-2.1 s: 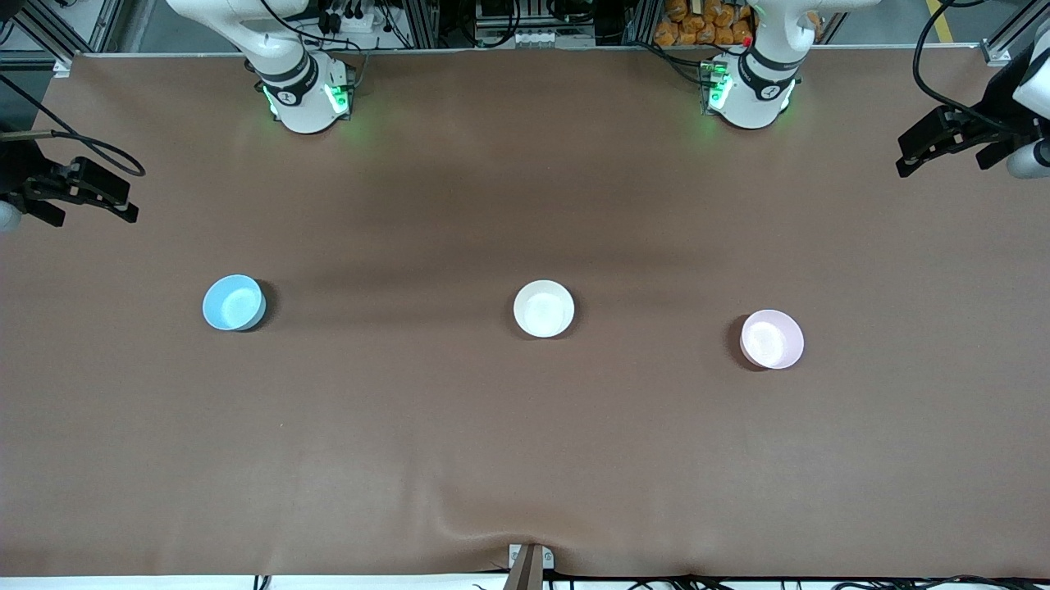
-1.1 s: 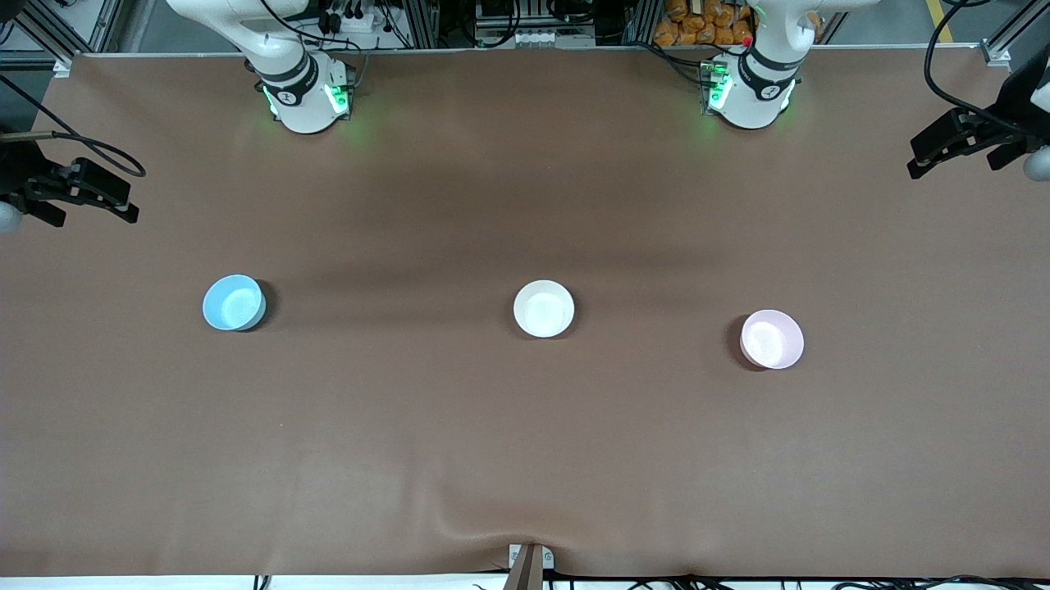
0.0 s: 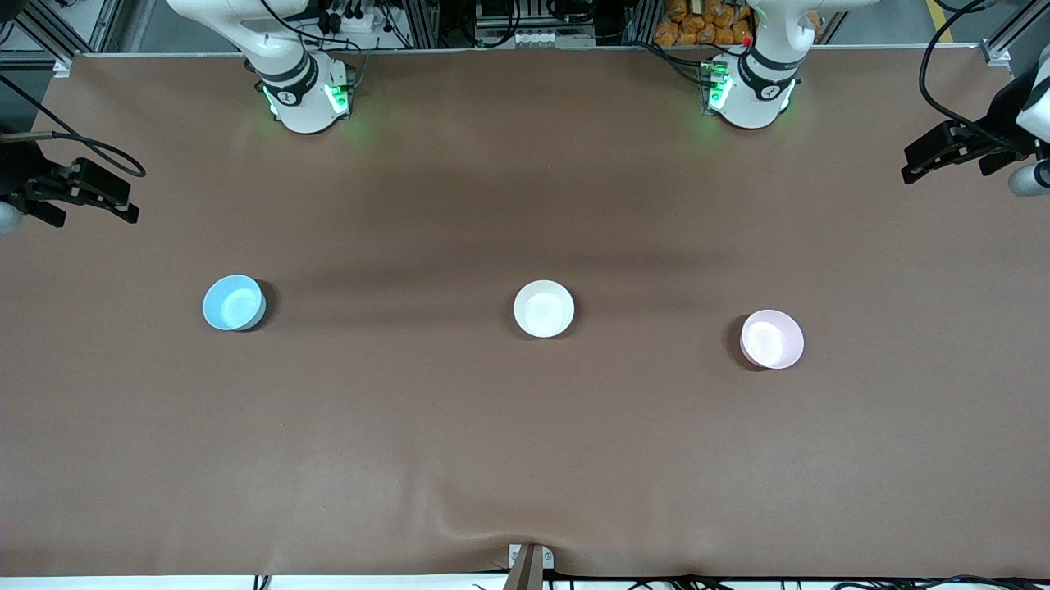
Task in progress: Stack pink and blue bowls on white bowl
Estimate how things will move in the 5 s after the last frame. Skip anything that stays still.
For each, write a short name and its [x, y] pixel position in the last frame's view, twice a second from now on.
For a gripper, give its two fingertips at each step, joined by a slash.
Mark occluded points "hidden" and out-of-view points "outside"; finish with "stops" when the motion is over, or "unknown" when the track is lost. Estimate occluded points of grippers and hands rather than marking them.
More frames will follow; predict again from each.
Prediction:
pink bowl: [771, 339] [771, 339] [771, 339] [771, 339] [771, 339] [771, 339] [771, 339] [773, 342] [758, 339] [710, 328] [644, 317]
robot's left gripper: [908, 178]/[979, 169] [901, 179]/[969, 171] [889, 197]/[954, 190] [860, 245]/[919, 238] [820, 302]/[870, 296] [798, 332]/[842, 327] [786, 342]/[817, 338] [797, 342]/[798, 342] [791, 342]/[792, 342] [740, 330]/[741, 330] [667, 314]/[669, 314]

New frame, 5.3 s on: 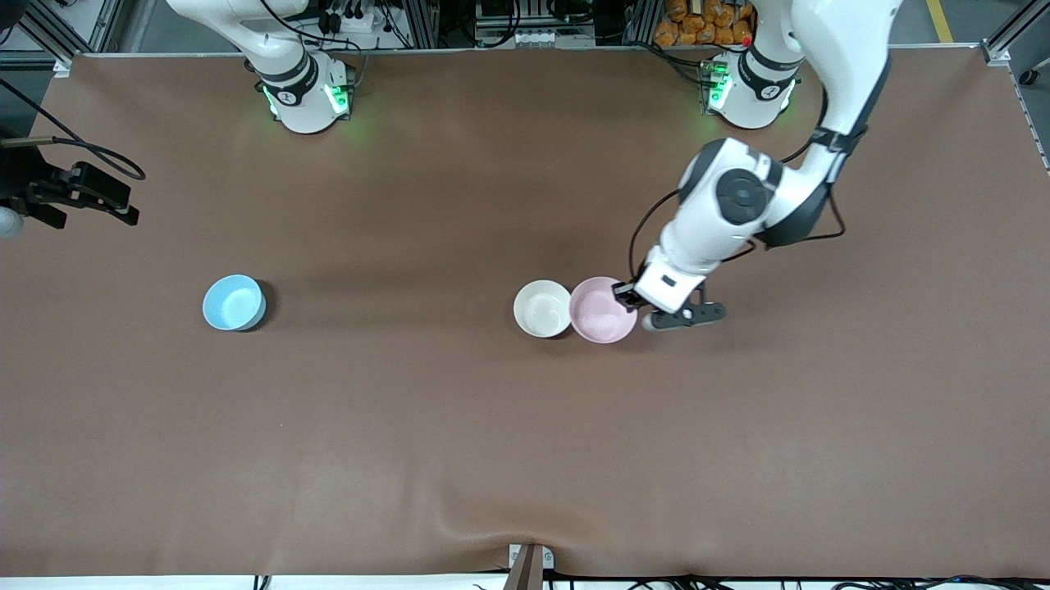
pink bowl: [602, 310] [565, 306] [554, 303] [547, 305] stops
robot's left gripper: [629, 307]/[630, 307] [591, 301]/[593, 301] [578, 296]/[580, 296] [573, 303]/[574, 303] [569, 300]/[570, 300] [568, 296]/[570, 296] [560, 299]/[578, 294] [594, 334]/[638, 318] [650, 328]/[699, 307] [732, 322]/[784, 299] [839, 301]/[896, 282]
robot's right gripper: [67, 222]/[133, 219] [67, 222]/[134, 219] [67, 222]/[134, 219] [67, 222]/[134, 219] [67, 222]/[134, 219] [67, 222]/[134, 219] [68, 223]/[135, 220] [68, 225]/[134, 222] [67, 254]/[124, 259] [110, 276]/[154, 281] [152, 289]/[191, 293]

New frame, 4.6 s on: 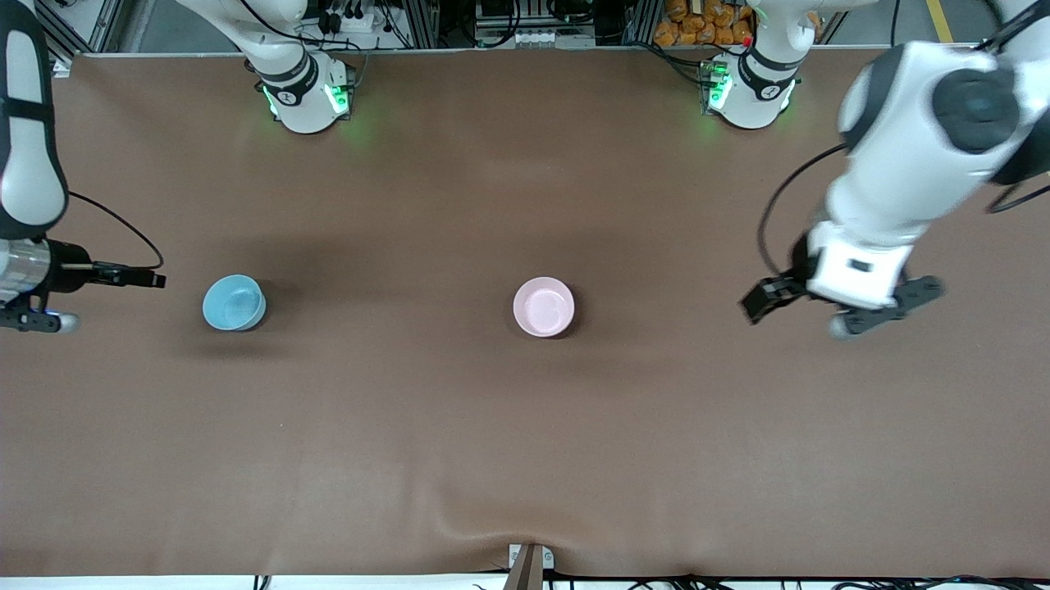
blue bowl: [233, 303] [233, 303] [233, 303] [233, 303] [238, 305] [276, 314] [381, 309] [474, 302] [537, 296] [539, 302] [540, 304]
robot's left gripper: [756, 317]/[809, 294] [854, 298]/[911, 280] [898, 276]/[959, 262] [903, 268]/[966, 257] [888, 253]/[954, 244] [888, 241]/[956, 231] [891, 237]/[959, 227] stops
robot's right gripper: [120, 277]/[162, 282] [159, 289]/[197, 293] [182, 296]/[206, 299] [196, 298]/[207, 299] [209, 300]/[209, 300] [246, 304]/[247, 304] [358, 305]/[358, 306] [460, 281]/[460, 282] [517, 277]/[518, 277] stops

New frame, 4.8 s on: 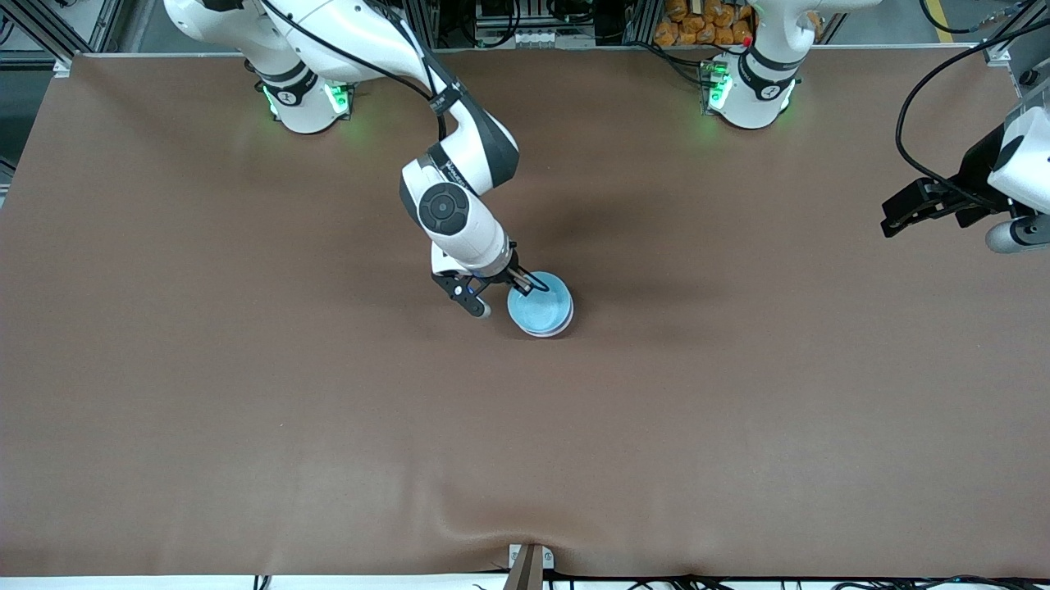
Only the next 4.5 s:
robot's left gripper: [888, 231]/[956, 222] [881, 231]/[949, 222] [880, 232]/[948, 223] [880, 232]/[948, 223] [877, 231]/[945, 222] [874, 216]/[943, 209] [878, 202]/[948, 195] [879, 196]/[949, 188] stops
robot's right gripper: [517, 283]/[518, 283] [515, 281]/[526, 290] [488, 284]/[520, 312] [365, 334]/[399, 369] [226, 332]/[266, 362] [106, 312]/[157, 321] [64, 257]/[132, 262] [54, 223]/[120, 228] stops

